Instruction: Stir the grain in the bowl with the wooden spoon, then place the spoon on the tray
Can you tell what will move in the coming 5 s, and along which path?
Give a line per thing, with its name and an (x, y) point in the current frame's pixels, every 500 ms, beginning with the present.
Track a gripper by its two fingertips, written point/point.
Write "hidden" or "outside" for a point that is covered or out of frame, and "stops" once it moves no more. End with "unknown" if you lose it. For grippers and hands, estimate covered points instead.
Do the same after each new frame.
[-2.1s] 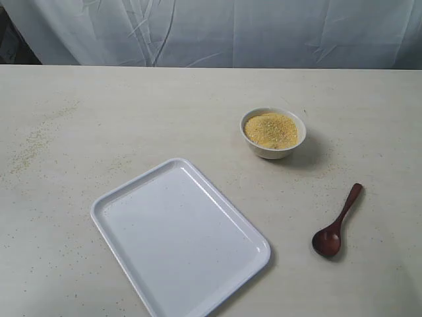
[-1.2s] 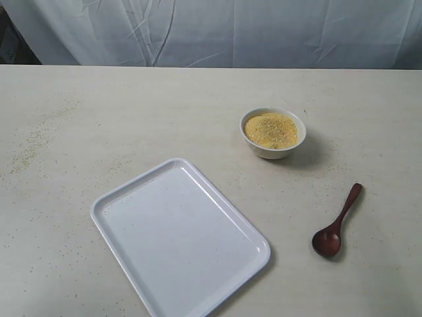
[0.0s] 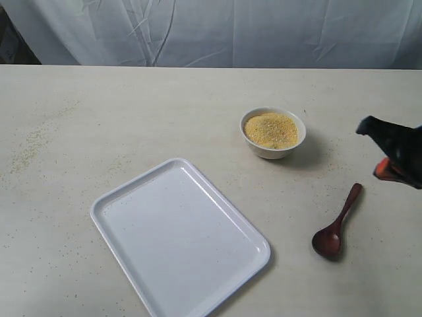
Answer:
dark wooden spoon: (336, 225) (336, 225) (333, 219) (315, 139) (292, 112) (286, 121) (287, 123) stops
robot's right gripper: (378, 170)/(378, 170) (343, 188)/(365, 203) (347, 204)/(354, 209) (334, 120)/(340, 126) (307, 91)/(311, 97) (296, 94)/(310, 111) (327, 51)/(328, 51) (322, 107)/(322, 107) (366, 92)/(366, 92) (307, 106)/(307, 106) (373, 65)/(373, 65)

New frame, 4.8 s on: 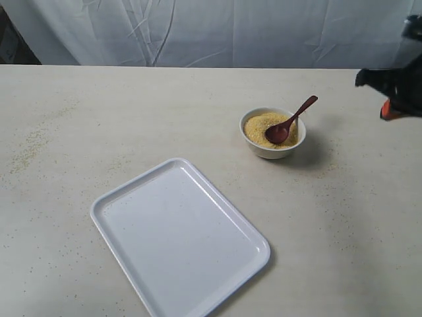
dark wooden spoon: (288, 124) (288, 124) (288, 124) (288, 124) (293, 125) (303, 69) (265, 87) (265, 101) (273, 95) (262, 83) (254, 104)
robot's right gripper: (380, 116)/(380, 116) (367, 87)/(367, 87) (335, 118)/(335, 118) (307, 93)/(312, 111) (298, 100)/(298, 104) (305, 30)/(306, 33) (250, 57)/(254, 56) (242, 76)/(245, 75) (255, 83)/(258, 82) (242, 56)/(245, 55) (244, 74)/(248, 73)

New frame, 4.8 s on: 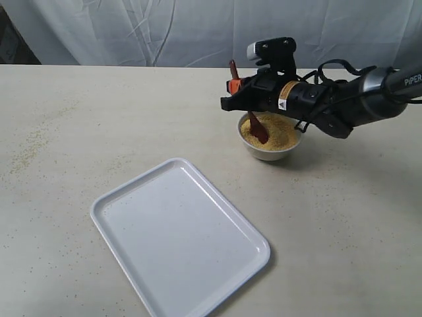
dark wooden spoon: (250, 110) (262, 90) (269, 77) (261, 83) (263, 89) (269, 100) (271, 93) (262, 106) (205, 185) (162, 248) (160, 253)
robot's right gripper: (231, 85)/(234, 84) (258, 60)/(262, 58) (254, 66)/(258, 64) (240, 51)/(244, 49) (236, 82)/(239, 81) (257, 69)/(261, 67) (245, 64)/(249, 62) (247, 62)/(251, 60) (138, 181)/(142, 181) (126, 220)/(151, 214) (175, 167)/(183, 163)

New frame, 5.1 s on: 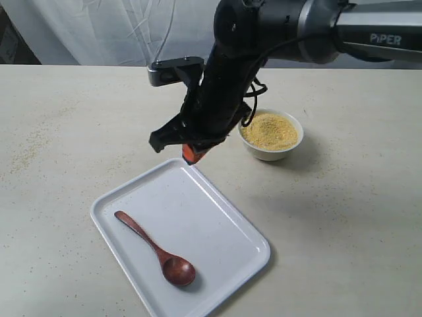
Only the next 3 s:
robot's right gripper: (184, 161)/(186, 160) (321, 76)/(322, 76) outside outside outside outside outside

